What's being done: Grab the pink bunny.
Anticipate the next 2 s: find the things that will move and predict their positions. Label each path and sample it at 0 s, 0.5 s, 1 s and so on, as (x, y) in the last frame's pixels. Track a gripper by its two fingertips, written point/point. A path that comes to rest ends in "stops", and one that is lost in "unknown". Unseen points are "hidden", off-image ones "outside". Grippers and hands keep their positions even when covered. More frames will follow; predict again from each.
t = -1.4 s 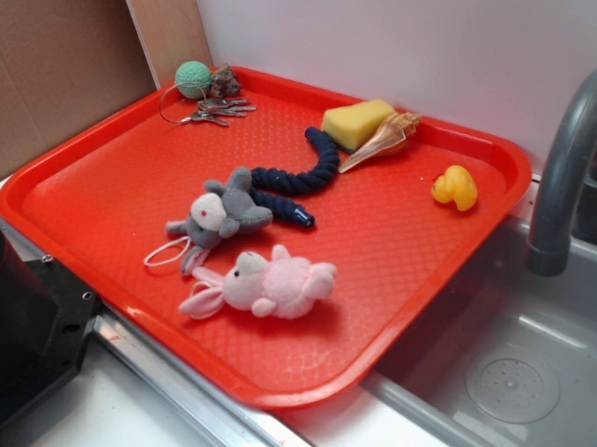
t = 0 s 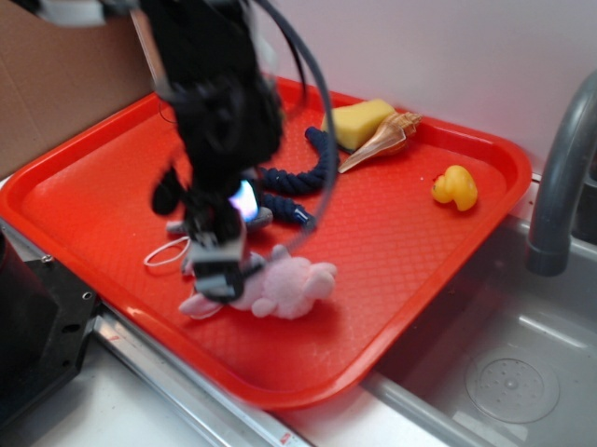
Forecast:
pink plush bunny: (266, 285) (297, 275) (262, 294) (120, 147) (26, 2)
robot's right gripper: (250, 231)/(238, 293) (332, 288)/(318, 346) (287, 299)/(274, 342) (152, 167)/(149, 196) (41, 27)/(57, 41)

